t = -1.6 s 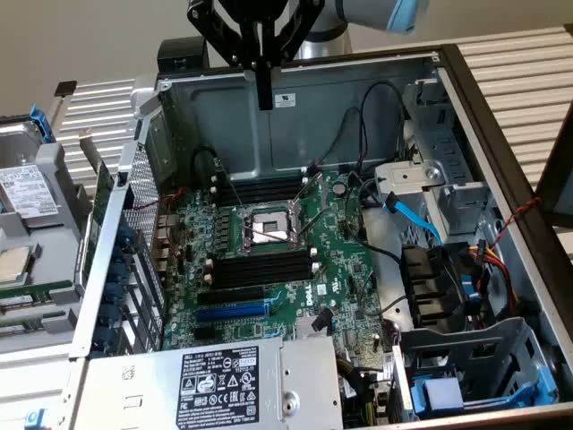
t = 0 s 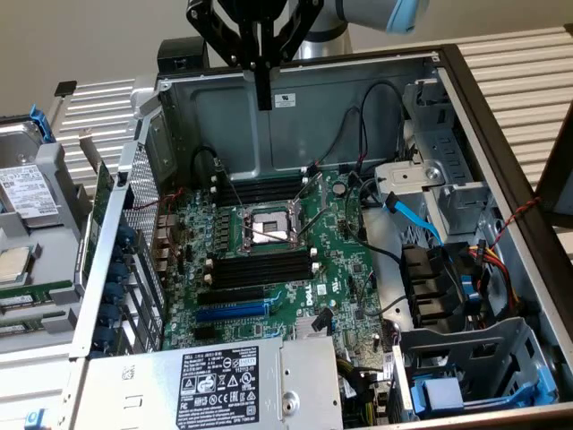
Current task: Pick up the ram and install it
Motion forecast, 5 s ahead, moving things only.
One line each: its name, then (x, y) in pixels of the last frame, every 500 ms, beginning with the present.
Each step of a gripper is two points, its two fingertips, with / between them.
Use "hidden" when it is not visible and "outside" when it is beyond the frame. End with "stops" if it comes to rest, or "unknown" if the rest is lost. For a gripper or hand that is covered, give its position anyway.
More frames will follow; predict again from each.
black two-finger robot gripper: (261, 110)/(269, 110) (247, 114)/(254, 114) (233, 117)/(240, 117) (214, 122)/(221, 122) (193, 129)/(200, 128) (170, 135)/(177, 134) (148, 142)/(155, 141) (125, 150)/(133, 149) (101, 157)/(109, 156) (77, 165)/(85, 164) (53, 172)/(62, 171)

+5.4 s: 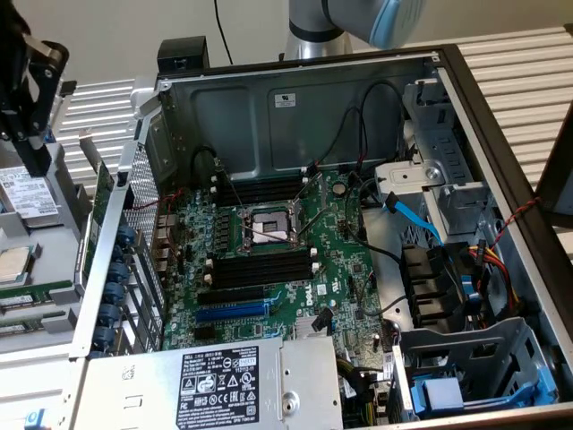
black two-finger robot gripper: (34, 177)/(42, 176) (12, 179)/(20, 178) (2, 177)/(7, 176) (0, 172)/(0, 171) outside outside outside outside outside outside outside

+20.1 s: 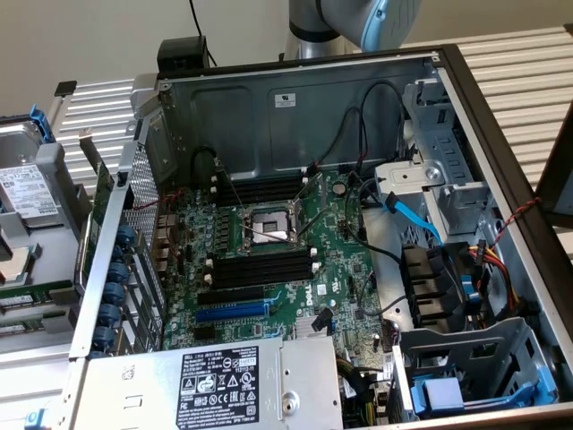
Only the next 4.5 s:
black two-finger robot gripper: (5, 259)/(3, 282) (8, 267)/(5, 289) (10, 275)/(9, 297) (13, 283)/(12, 305) (16, 290)/(15, 313) (21, 296)/(20, 319) (25, 302)/(25, 324) (28, 306)/(29, 328) stops

